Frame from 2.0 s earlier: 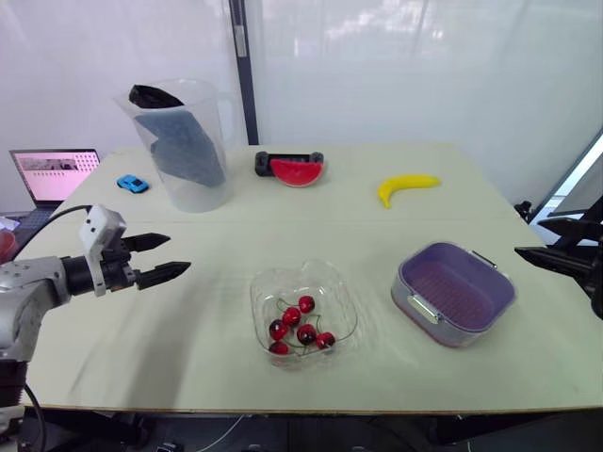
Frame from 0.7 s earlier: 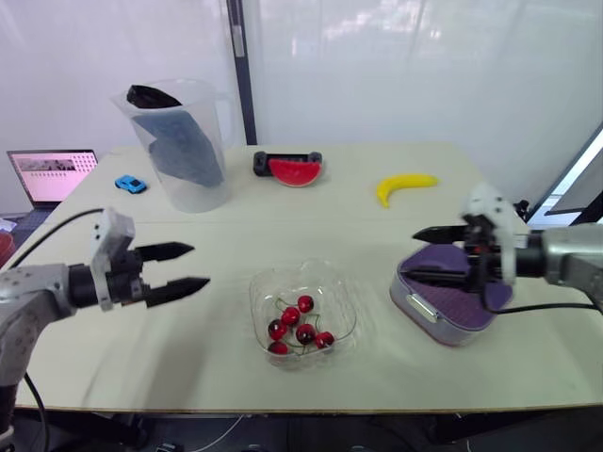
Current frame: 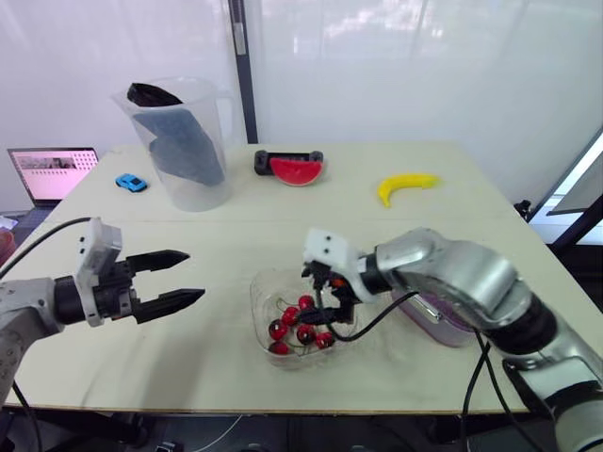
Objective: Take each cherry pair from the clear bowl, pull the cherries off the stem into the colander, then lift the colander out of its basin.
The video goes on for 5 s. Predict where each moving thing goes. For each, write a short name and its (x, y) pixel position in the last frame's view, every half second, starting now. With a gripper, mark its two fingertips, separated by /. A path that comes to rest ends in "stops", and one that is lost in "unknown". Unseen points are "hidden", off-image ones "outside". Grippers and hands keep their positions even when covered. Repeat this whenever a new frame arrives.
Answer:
red cherry: (306, 304) (302, 304) (302, 306) (303, 278) (305, 232) (307, 185) (309, 177) (312, 179) (314, 179) (324, 227) (332, 237)
red cherry: (291, 316) (287, 316) (286, 315) (285, 287) (284, 241) (283, 195) (286, 189) (290, 193) (293, 193) (301, 232) (308, 240)
red cherry: (325, 340) (322, 339) (330, 333) (334, 330) stops
red cherry: (306, 334) (304, 335) (313, 339) (317, 340) stops
green cherry stem: (285, 303) (281, 303) (281, 300) (282, 270) (282, 222) (282, 174) (286, 169) (290, 175) (293, 176) (303, 218) (311, 226)
left gripper: (190, 256)/(206, 291) (187, 270)/(203, 302) (189, 271)/(207, 303) (202, 249)/(220, 276) (222, 212)/(239, 232) (243, 175)/(259, 187) (267, 166)/(278, 173) (293, 165)/(296, 168) (298, 165)/(300, 168) (311, 207)/(313, 210) (320, 217)/(322, 220)
right gripper: (301, 274)/(294, 317) (303, 290)/(300, 319) (303, 295)/(298, 318) (304, 268)/(298, 289) (304, 219)/(299, 241) (305, 170)/(300, 193) (306, 163)/(302, 185) (308, 166)/(304, 186) (319, 155)/(304, 200) (350, 208)/(334, 250) (336, 224)/(323, 253)

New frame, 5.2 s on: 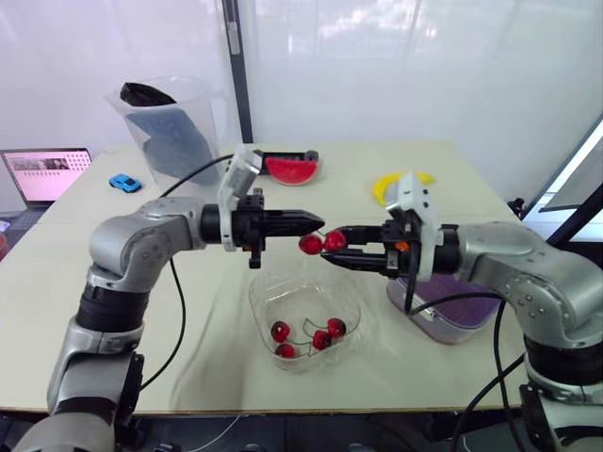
red cherry: (334, 241) (368, 241) (401, 241) (433, 256) (454, 278) (464, 283) (462, 286) stops
red cherry: (311, 244) (312, 242) (314, 240) (314, 239) (316, 237) (320, 233) (325, 231) (328, 231) (337, 241) (379, 245) (426, 248)
green cherry stem: (314, 230) (317, 228) (321, 226) (323, 225) (324, 224) (328, 218) stops
left gripper: (323, 221)/(325, 224) (325, 219)/(327, 222) (326, 216)/(328, 219) (326, 216)/(328, 218) (327, 214)/(329, 217) (331, 208)/(333, 211) (336, 208)/(338, 210) (339, 207)/(341, 210) (338, 210)/(340, 213) (336, 211)/(338, 214) (331, 208)/(333, 211)
right gripper: (331, 231)/(319, 254) (363, 232)/(352, 252) (395, 234)/(385, 250) (427, 248)/(419, 264) (414, 249)/(408, 271) (347, 214)/(340, 246) (332, 218)/(320, 245) (324, 222)/(309, 242) (333, 233)/(320, 250) (373, 239)/(362, 254) (420, 233)/(411, 255)

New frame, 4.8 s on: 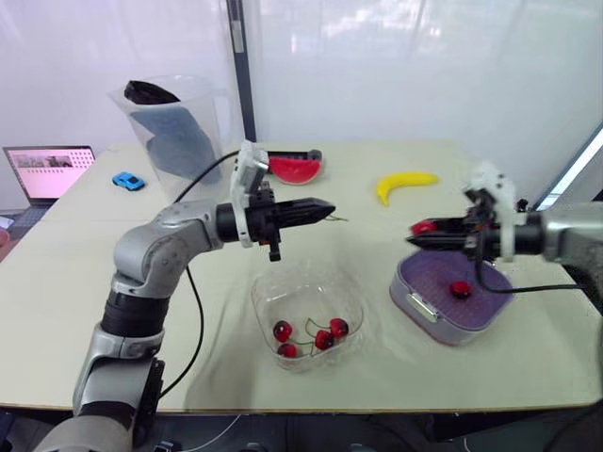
red cherry: (423, 230) (431, 274) (436, 294) (440, 298) (442, 300) (441, 300) (436, 299) (435, 299) hidden hidden hidden
red cherry: (322, 340) (322, 340) (324, 340) (326, 340) (327, 340) (326, 340) (322, 340) (321, 340) (321, 335) (321, 329) (321, 324)
green cherry stem: (332, 217) (326, 222) (285, 253) (219, 300) (178, 333) (175, 345) (171, 347) stops
green cherry stem: (312, 326) (312, 326) (313, 326) (315, 326) (316, 326) (316, 326) (312, 326) (311, 326) (313, 320) (316, 315) (318, 310)
left gripper: (334, 206)/(335, 209) (328, 211)/(330, 214) (287, 242)/(289, 244) (221, 290)/(223, 292) (169, 312)/(178, 317) (139, 294)/(165, 305) (223, 250)/(229, 297) (236, 256)/(240, 301) (238, 261)/(244, 308) (240, 267)/(247, 314) (242, 272)/(251, 320)
right gripper: (416, 224)/(405, 239) (428, 246)/(421, 278) (403, 243)/(399, 282) (354, 222)/(353, 263) (325, 211)/(326, 255) (323, 215)/(327, 260) (342, 242)/(347, 288) (329, 256)/(326, 302) (330, 273)/(329, 314) (331, 290)/(332, 325) (333, 307)/(334, 337)

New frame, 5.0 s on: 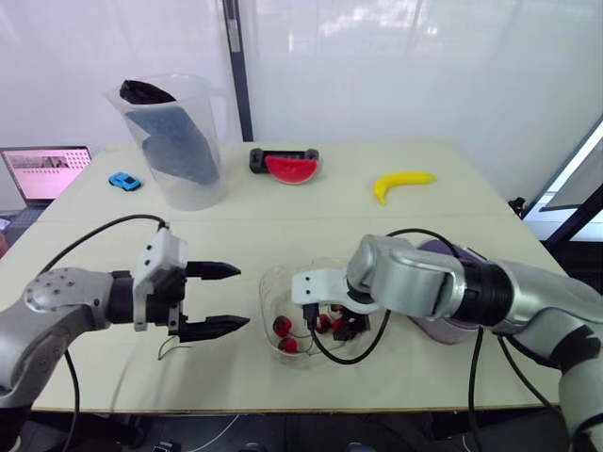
clear plastic bowl: (314, 313) (315, 313) (315, 313) (316, 312) (320, 310) (319, 310) (325, 308) (325, 308) (318, 312) stops
red cherry: (340, 326) (338, 317) (337, 317) (337, 317) (338, 316) (340, 314) (342, 314) (337, 300) (315, 246) (306, 201) (302, 212)
red cherry: (321, 324) (319, 320) (317, 319) (317, 318) (320, 317) (321, 317) (323, 315) (317, 301) (293, 250) (287, 209) (283, 225)
red cherry: (282, 326) (285, 326) (285, 326) (285, 325) (289, 322) (295, 321) (297, 318) (304, 317) (299, 323) stops
red cherry: (288, 345) (287, 346) (287, 346) (288, 345) (292, 343) (296, 343) (299, 339) (306, 338) (306, 345) stops
green cherry stem: (318, 310) (318, 305) (316, 304) (316, 303) (318, 302) (319, 301) (321, 298) (315, 283) (293, 228) (285, 188) (282, 204)
green cherry stem: (305, 342) (307, 345) (307, 345) (308, 344) (311, 342) (314, 342) (317, 338) stops
left gripper: (242, 272)/(251, 320) (247, 266)/(257, 311) (240, 238)/(255, 274) (244, 237)/(257, 274) (244, 244)/(258, 281) (244, 245)/(259, 282) (246, 246)/(261, 282) (245, 236)/(261, 270) (242, 178)/(265, 202) (260, 158)/(284, 175) (283, 175)/(303, 196)
right gripper: (333, 307)/(334, 337) (331, 308)/(331, 322) (315, 281)/(311, 302) (325, 298)/(321, 328) (338, 305)/(336, 330) (336, 302)/(333, 322) (340, 304)/(337, 324) (334, 290)/(331, 308) (317, 235)/(311, 252) (306, 193)/(304, 212) (302, 202)/(301, 222)

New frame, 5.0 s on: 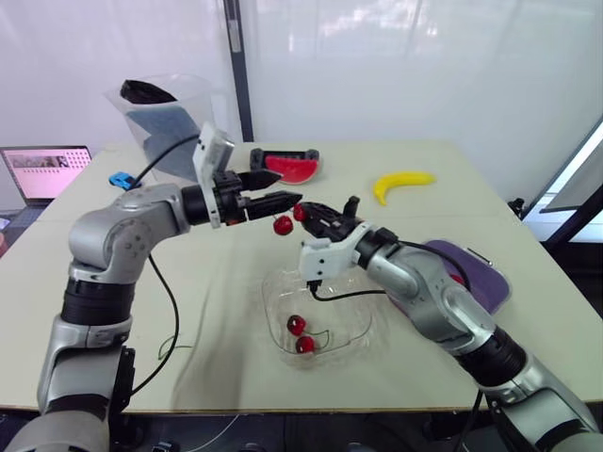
red cherry: (302, 212) (300, 208) (299, 207) (308, 218) (320, 234) (324, 244) (355, 258) (420, 245) (429, 276) (435, 285) (441, 288)
red cherry: (283, 225) (282, 221) (283, 219) (289, 230) (298, 245) (299, 250) (299, 248) (297, 248) (298, 249) (304, 250) (312, 250)
green cherry stem: (282, 204) (279, 202) (278, 203) (284, 214) (294, 228) (296, 233) (299, 232) (297, 231) (297, 232) (301, 233) (307, 235)
left gripper: (283, 175)/(303, 196) (286, 183)/(296, 194) (290, 191)/(292, 194) (298, 202)/(300, 205) (309, 217)/(311, 220) (311, 223)/(313, 226) (310, 220)/(312, 223) (307, 219)/(309, 222) (307, 221)/(309, 224) (311, 221)/(313, 224) (316, 221)/(318, 223)
right gripper: (302, 202)/(301, 222) (308, 202)/(304, 233) (319, 199)/(310, 239) (340, 193)/(320, 234) (318, 218)/(307, 256) (318, 236)/(310, 254) (350, 250)/(343, 267) (416, 235)/(407, 253) (430, 251)/(419, 282) (393, 252)/(383, 280) (343, 250)/(336, 269)

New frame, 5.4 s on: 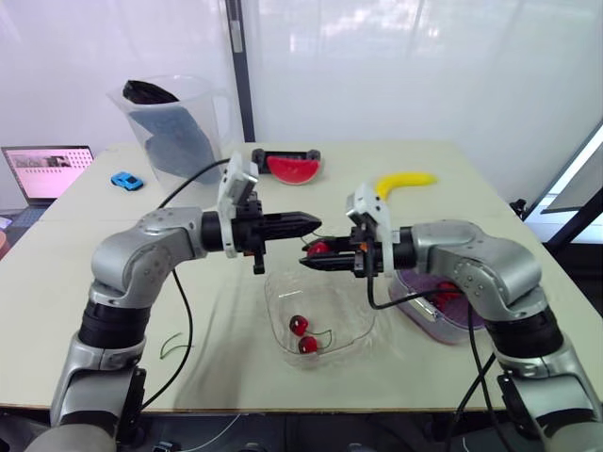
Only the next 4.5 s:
red cherry: (446, 290) (449, 292) (449, 294) (466, 304) (474, 311) (470, 308) (467, 304) (467, 305) (463, 302) hidden
red cherry: (318, 250) (365, 264) (447, 264) (420, 279) (419, 280) (418, 280) (420, 280) (423, 281) (419, 281) hidden
green cherry stem: (312, 235) (311, 237) (304, 243) (291, 247) (239, 268) (191, 321) (176, 334) stops
left gripper: (320, 220)/(322, 223) (319, 223)/(321, 226) (313, 229)/(315, 231) (300, 234)/(302, 237) (247, 254)/(249, 257) (198, 305)/(204, 308) (178, 304)/(196, 318) (197, 244)/(216, 277) (226, 243)/(236, 286) (227, 255)/(235, 300)
right gripper: (303, 248)/(299, 261) (349, 261)/(345, 273) (441, 254)/(433, 273) (417, 242)/(410, 280) (342, 207)/(347, 253) (329, 214)/(333, 258) (332, 218)/(335, 263) (338, 232)/(344, 279) (326, 246)/(326, 294) (303, 279)/(297, 324)

